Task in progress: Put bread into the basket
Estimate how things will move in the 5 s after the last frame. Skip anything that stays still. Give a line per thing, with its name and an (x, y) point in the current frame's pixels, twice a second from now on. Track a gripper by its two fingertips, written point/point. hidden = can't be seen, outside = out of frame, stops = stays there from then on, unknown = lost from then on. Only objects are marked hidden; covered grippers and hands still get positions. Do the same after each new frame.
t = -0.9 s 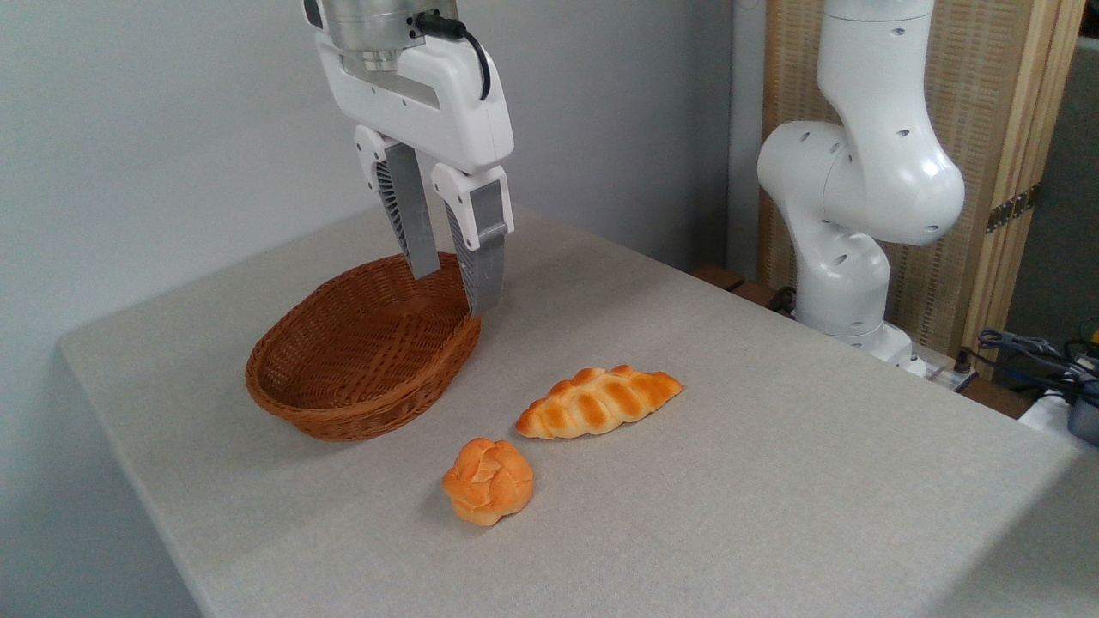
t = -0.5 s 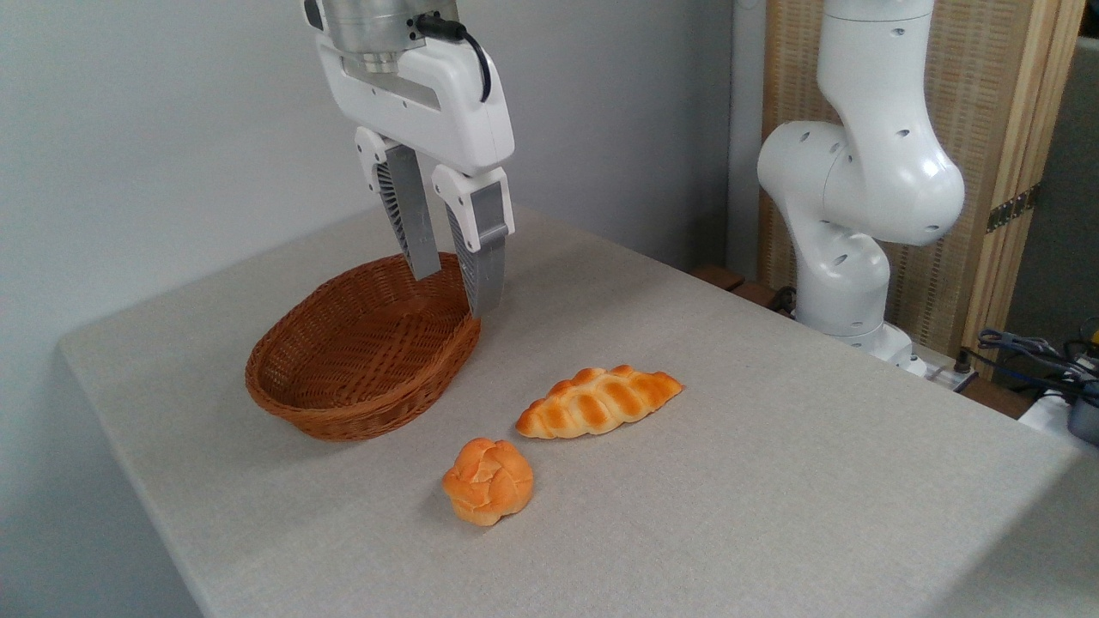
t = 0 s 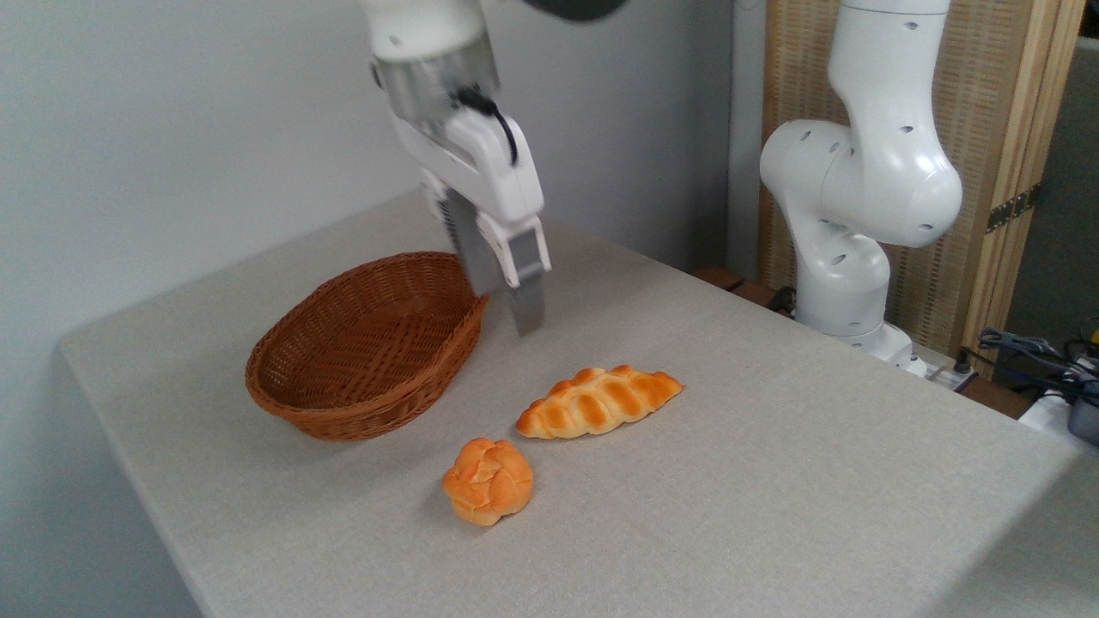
long striped bread roll: (598, 402) (598, 403) (598, 403) (597, 396) (597, 392) (572, 359) (510, 342) (436, 351) (376, 360) (380, 366) (393, 374)
white gripper with grey fingers: (486, 294)/(529, 330) (554, 349)/(592, 386) (594, 385)/(629, 423) (590, 388)/(624, 426) (592, 392)/(615, 416) (572, 358)/(587, 373) (512, 335)/(526, 350) (438, 339)/(453, 353) (378, 340)/(397, 358) (373, 328)/(408, 363) (383, 292)/(431, 333)

